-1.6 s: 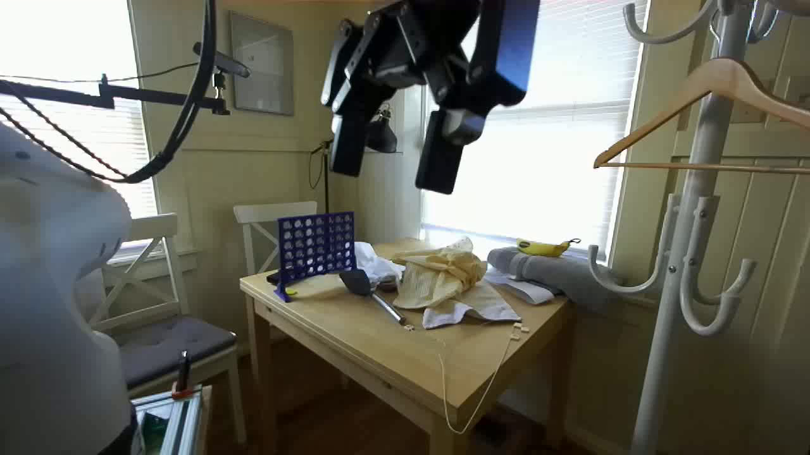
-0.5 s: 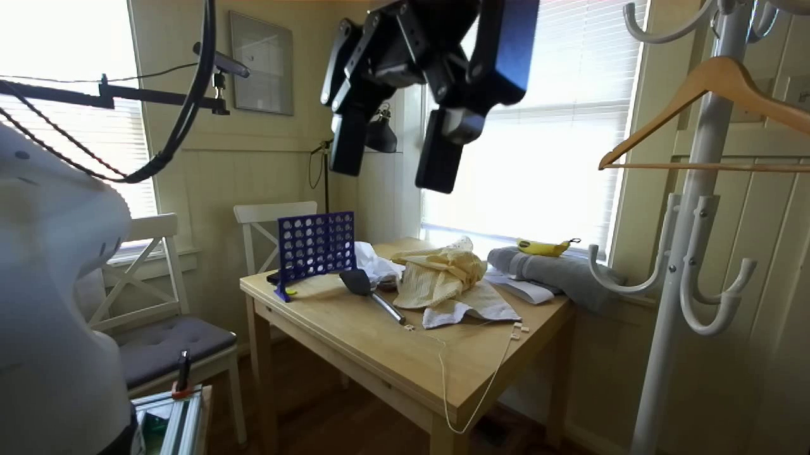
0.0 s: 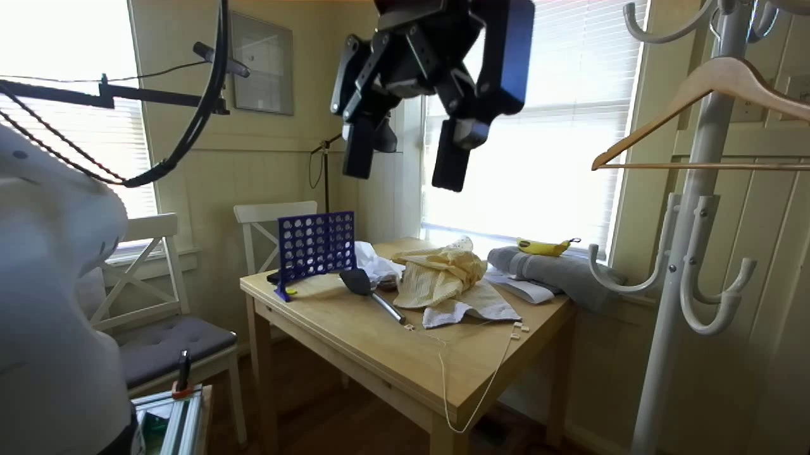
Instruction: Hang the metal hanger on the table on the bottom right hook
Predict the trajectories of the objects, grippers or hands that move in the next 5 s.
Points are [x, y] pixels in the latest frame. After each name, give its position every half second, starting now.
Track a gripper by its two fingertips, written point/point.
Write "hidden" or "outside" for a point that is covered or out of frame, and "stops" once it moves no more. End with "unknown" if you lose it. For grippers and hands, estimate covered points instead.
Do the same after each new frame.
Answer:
gripper: [445, 188]/[361, 179] [425, 196]/[367, 200] [427, 257]/[378, 256] [426, 287]/[379, 281] [431, 313]/[392, 301] [437, 347]/[401, 332] [440, 345]/[408, 329] [452, 352]/[419, 336] [454, 354]/[420, 341] stops

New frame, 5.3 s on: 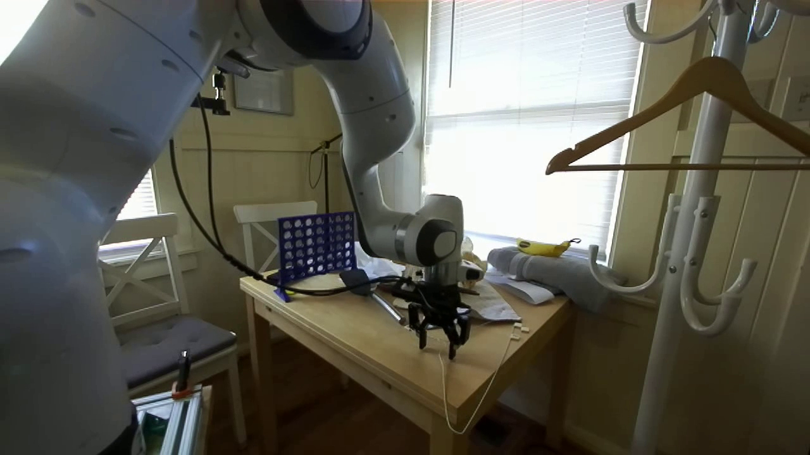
white wire hanger: [473, 356] [473, 356] [475, 354] [476, 348] [477, 334] [478, 319] [475, 303] [472, 286] [468, 269] [465, 285] [464, 302]
small wooden tiles: [519, 330] [519, 330] [545, 345] hidden hidden hidden hidden hidden hidden hidden hidden
gripper: [451, 356]/[424, 347] [451, 354]/[437, 349] [445, 351]/[444, 351] [447, 343]/[446, 343] [454, 325]/[453, 324] [464, 310]/[463, 309] [467, 297]/[466, 297] [455, 272]/[454, 272] [445, 258]/[444, 258] [440, 263]/[440, 263] [431, 290]/[431, 289]

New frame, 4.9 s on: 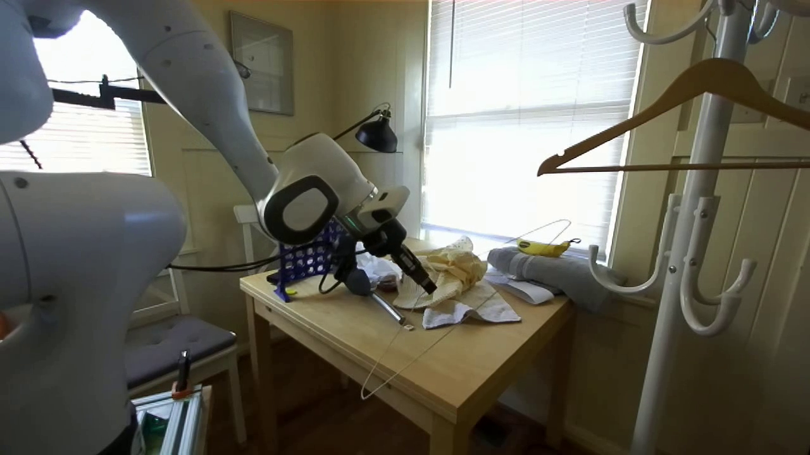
white wire hanger: [462, 300] [480, 314] [502, 329] [505, 344] [516, 373] [528, 399] [542, 403] [601, 415] [661, 413] [662, 386] [676, 400]
gripper: [431, 288]/[431, 287] [447, 291]/[447, 290] [469, 297]/[469, 296] [466, 305]/[466, 304] [476, 331]/[476, 329] [495, 345]/[495, 344] [497, 346]/[497, 345] [580, 368]/[580, 366] [636, 364]/[636, 363] [634, 331]/[634, 330] [649, 361]/[649, 359]

